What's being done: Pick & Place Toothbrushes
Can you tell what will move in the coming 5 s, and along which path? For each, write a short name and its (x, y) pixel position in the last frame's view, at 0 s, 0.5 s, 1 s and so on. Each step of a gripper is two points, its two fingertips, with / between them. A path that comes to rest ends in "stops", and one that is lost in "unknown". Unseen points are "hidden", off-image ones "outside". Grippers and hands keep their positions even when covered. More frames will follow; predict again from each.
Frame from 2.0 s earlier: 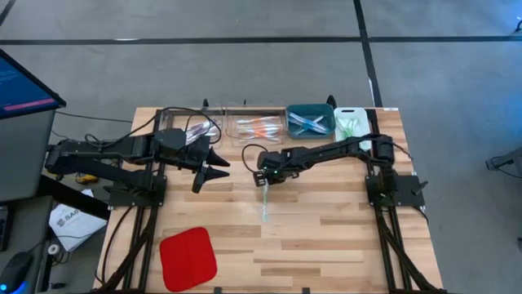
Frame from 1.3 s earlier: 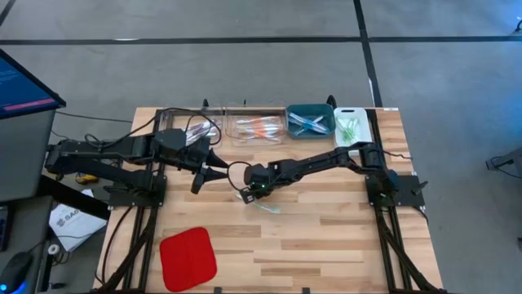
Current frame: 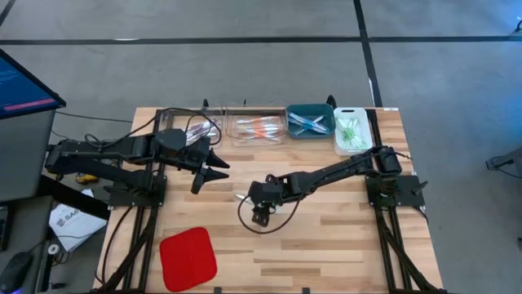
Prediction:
green and white wrapped toothbrush: (257, 204) (257, 204) (257, 204) (264, 201) hidden hidden (276, 209) (275, 257) (276, 272) stops
robot's left gripper: (229, 168)/(229, 176) (230, 168)/(229, 176) (232, 169)/(232, 177) (234, 175)/(233, 182) (234, 174)/(233, 181) (234, 174)/(233, 181) (234, 175)/(233, 181) (235, 174)/(233, 181) (235, 174)/(233, 180) (235, 174)/(233, 181) (234, 182)/(232, 188)
robot's right gripper: (253, 210)/(257, 199) (251, 208)/(256, 195) (252, 205)/(257, 192) (252, 206)/(257, 194) (265, 207)/(266, 193) (269, 201)/(269, 197) (268, 200)/(269, 199) (265, 183)/(265, 183) (262, 159)/(262, 159) (260, 168)/(260, 168) (266, 224)/(266, 224)

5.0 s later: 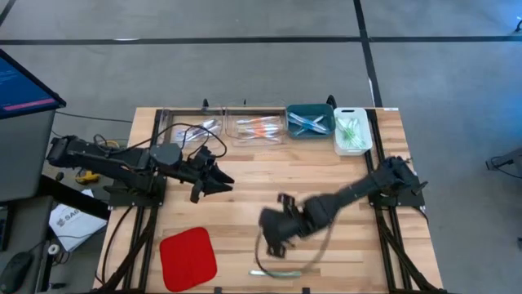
green and white wrapped toothbrush: (276, 274) (276, 274) (276, 274) (276, 274) (275, 274) (274, 274) (272, 274) (272, 274) (272, 273) (274, 267) (277, 261)
robot's left gripper: (234, 182)/(232, 188) (243, 200)/(242, 206) (247, 258)/(246, 264) (250, 284)/(250, 284) (249, 286)/(249, 286) (248, 283)/(248, 283) (252, 281)/(252, 281) (252, 281)/(252, 281) (253, 280)/(253, 280) (254, 274)/(254, 274) (258, 265)/(258, 265)
robot's right gripper: (266, 224)/(266, 224) (282, 264)/(282, 264) (279, 285)/(278, 278) (290, 290)/(290, 289) (291, 287)/(291, 287) (293, 287)/(293, 287) (292, 287)/(292, 287) (292, 286)/(292, 286) (293, 286)/(293, 286) (293, 278)/(293, 278) (295, 269)/(295, 269)

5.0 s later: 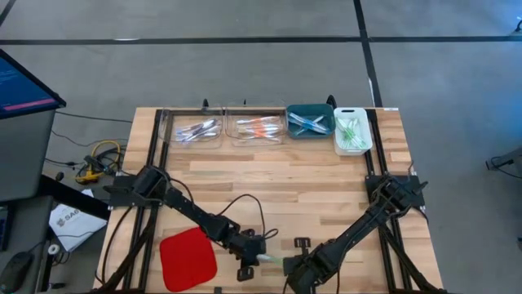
green and white wrapped toothbrush: (277, 261) (281, 245) hidden (283, 223) (281, 222) (279, 221) (278, 220) hidden hidden (282, 220) (281, 218)
robot's left gripper: (258, 265)/(258, 265) (265, 246)/(265, 246) (269, 230)/(269, 230) (266, 221)/(266, 221) (258, 200)/(258, 200) (246, 190)/(246, 190) (239, 199)/(239, 199) (238, 201)/(238, 201) (236, 207)/(236, 207) stops
robot's right gripper: (295, 269)/(295, 269) (297, 248)/(297, 248) (282, 231)/(282, 231) (282, 229)/(282, 229) (279, 222)/(280, 220) (272, 218)/(278, 207) (266, 211)/(273, 199) (273, 229)/(279, 217) (266, 231)/(271, 218) (266, 228)/(273, 217) (258, 223)/(264, 212)

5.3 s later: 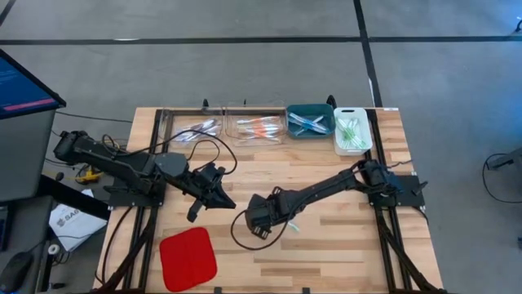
green and white wrapped toothbrush: (280, 217) (280, 217) (278, 217) (278, 217) (279, 217) (279, 217) (279, 217) (280, 219) (280, 215) (298, 182) (330, 134)
robot's left gripper: (235, 207)/(235, 207) (238, 201)/(238, 201) (243, 184)/(243, 184) (243, 186)/(243, 186) (242, 187)/(242, 187) (243, 185)/(243, 185) (243, 184)/(243, 184) (242, 188)/(242, 188) stops
robot's right gripper: (261, 218)/(267, 207) (265, 219)/(271, 208) (273, 217)/(278, 206) (269, 220)/(274, 210) (269, 222)/(274, 212) (273, 218)/(275, 213) (277, 220)/(279, 217) (276, 218)/(276, 217) (271, 215)/(271, 215) (271, 187)/(271, 187) (311, 122)/(311, 122)

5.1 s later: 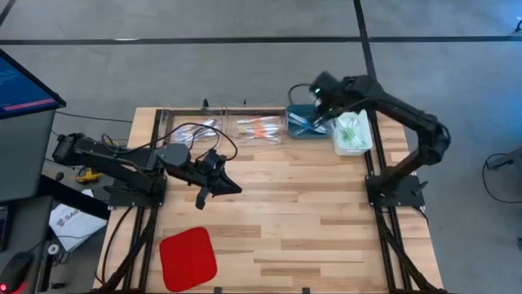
green and white wrapped toothbrush: (336, 124) (341, 127) (346, 130) (348, 132) stops
robot's left gripper: (241, 191)/(241, 191) (244, 179)/(244, 179) (246, 169)/(246, 169) (246, 161)/(246, 161) (247, 154)/(247, 154) (246, 153)/(246, 153) (247, 155)/(247, 155) (246, 162)/(246, 162) (245, 174)/(245, 174) (245, 168)/(245, 168) (246, 156)/(246, 156)
robot's right gripper: (320, 113)/(320, 113) (342, 111)/(342, 111) (346, 118)/(346, 118) (348, 124)/(348, 124) (349, 129)/(351, 128) (346, 129)/(353, 123) (344, 110)/(355, 104) (321, 103)/(323, 102) (297, 135)/(298, 135) (301, 156)/(301, 155) (330, 160)/(330, 159)

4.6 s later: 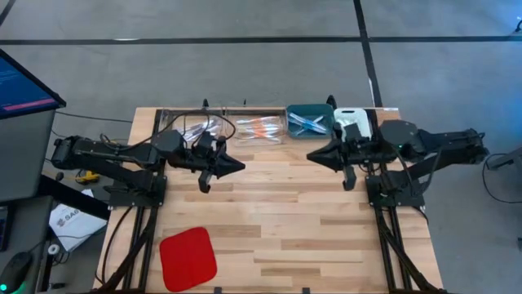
robot's left gripper: (245, 167)/(245, 167) (246, 155)/(246, 155) (246, 151)/(246, 151) (246, 154)/(246, 154) (246, 162)/(246, 162) (246, 163)/(246, 163) (244, 170)/(244, 170) (199, 159)/(199, 159) (167, 154)/(167, 154) (168, 154)/(168, 154) (193, 168)/(193, 168)
robot's right gripper: (306, 157)/(306, 157) (334, 159)/(334, 159) (354, 160)/(353, 160) (345, 166)/(345, 166) (332, 177)/(332, 177) (328, 176)/(328, 175) stops

